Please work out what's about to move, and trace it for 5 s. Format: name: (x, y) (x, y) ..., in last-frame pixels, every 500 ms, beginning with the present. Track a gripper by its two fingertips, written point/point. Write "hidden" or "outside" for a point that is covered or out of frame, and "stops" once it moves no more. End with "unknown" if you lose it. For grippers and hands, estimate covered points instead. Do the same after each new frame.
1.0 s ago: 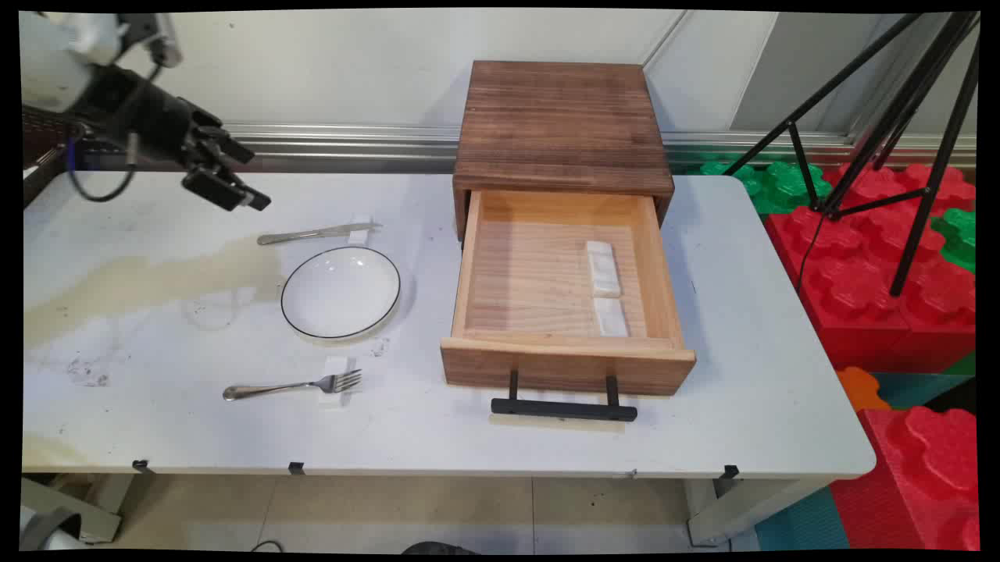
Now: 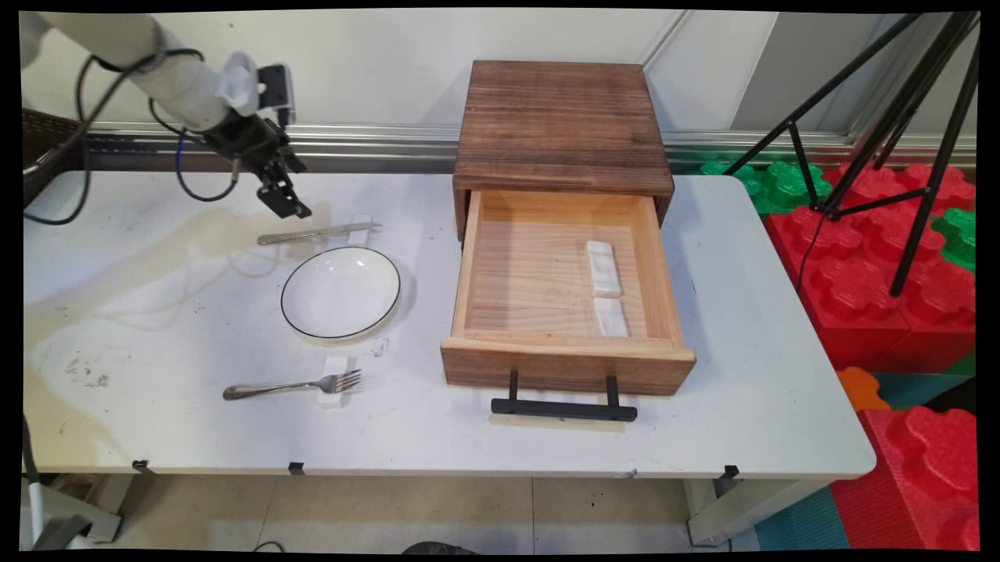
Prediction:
silver table knife: (319, 233) (319, 233) (319, 233) (319, 232) (316, 229) (310, 209) (321, 160) (370, 114) (438, 109) (498, 136) (559, 164)
black robot gripper: (306, 214)/(302, 169) (321, 227)/(320, 184) (330, 238)/(330, 200) (336, 240)/(335, 213) (335, 231)/(335, 222) (329, 209)/(329, 200) (341, 160)/(340, 151) (390, 115)/(388, 105) (455, 110)/(454, 101) (516, 139)/(515, 129) (577, 167)/(576, 156)

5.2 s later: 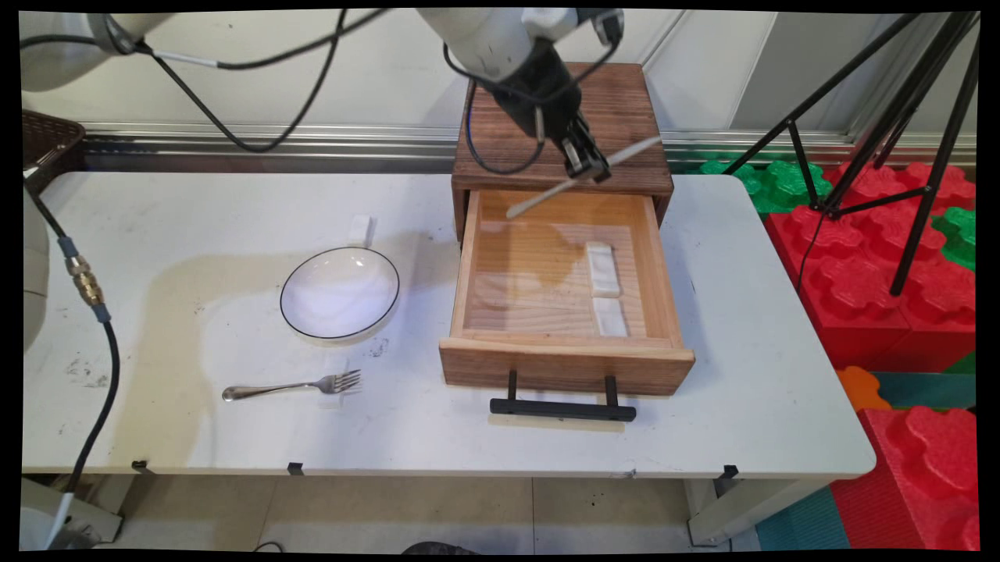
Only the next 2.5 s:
silver table knife: (583, 175) (575, 201) (567, 228) (560, 254) (562, 263) (565, 272)
black robot gripper: (602, 178)/(600, 167) (593, 205)/(591, 194) (583, 231)/(582, 221) (575, 257)/(574, 246) (582, 266)/(579, 242) (588, 276)/(584, 237)

